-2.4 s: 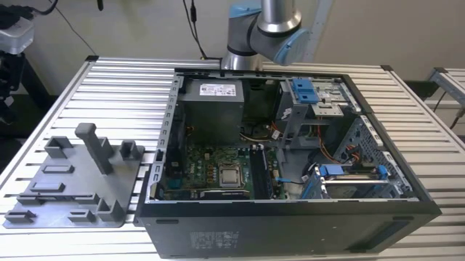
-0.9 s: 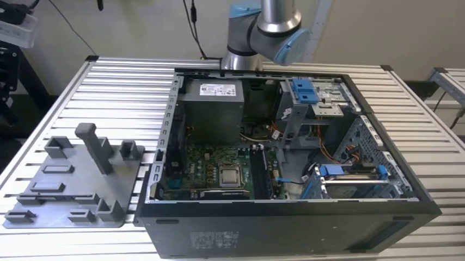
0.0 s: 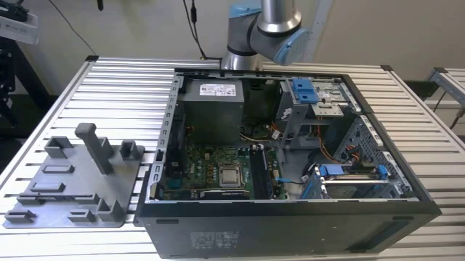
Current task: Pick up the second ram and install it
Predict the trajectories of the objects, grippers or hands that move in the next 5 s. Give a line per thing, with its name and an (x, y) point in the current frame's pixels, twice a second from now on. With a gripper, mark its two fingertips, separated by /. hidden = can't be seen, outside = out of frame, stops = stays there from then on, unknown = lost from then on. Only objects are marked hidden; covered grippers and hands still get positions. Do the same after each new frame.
gripper: (10, 127)/(9, 127) (10, 128)/(9, 128) (10, 128)/(9, 128) (10, 128)/(9, 128) (9, 128)/(9, 128) (11, 127)/(8, 130) (14, 122)/(5, 135) (14, 120)/(3, 136) stops

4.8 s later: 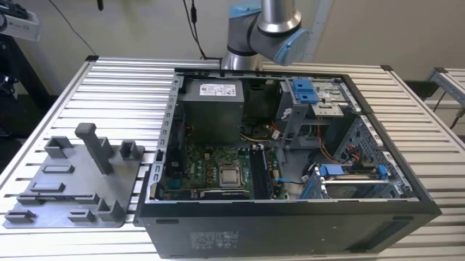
gripper: (16, 117)/(2, 137) (17, 118)/(3, 138) (18, 121)/(5, 141) (22, 124)/(9, 144) (25, 128)/(12, 147) (26, 132)/(13, 151) (27, 134)/(14, 154) (29, 137)/(15, 157) (30, 138)/(15, 158) (30, 139)/(16, 159) (32, 141)/(18, 161)

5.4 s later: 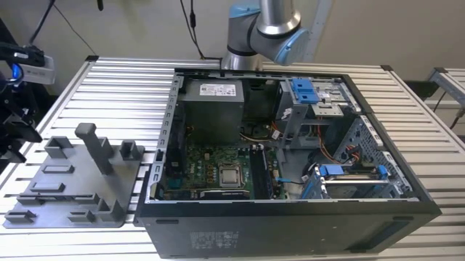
gripper: (33, 144)/(20, 164) (35, 147)/(21, 167) (35, 150)/(21, 170) (36, 153)/(23, 173) (37, 158)/(24, 178) (37, 163)/(24, 184) (39, 166)/(26, 187) (42, 167)/(30, 188) (43, 169)/(31, 189) stops

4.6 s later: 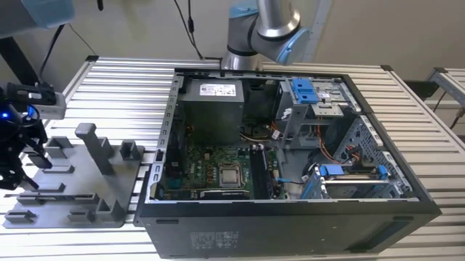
gripper: (44, 170)/(33, 191) (45, 172)/(34, 193) (47, 174)/(36, 194) (48, 176)/(37, 196) (49, 178)/(39, 198) (51, 180)/(40, 200) (52, 181)/(42, 201) (53, 183)/(43, 203) (54, 185)/(44, 204) (56, 186)/(46, 206) (57, 188)/(47, 207)

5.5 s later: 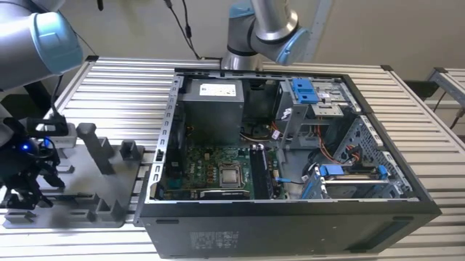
gripper: (57, 189)/(48, 209) (58, 190)/(49, 209) (58, 190)/(49, 209) (58, 191)/(49, 209) (57, 195)/(52, 205) (56, 197)/(53, 203) stops

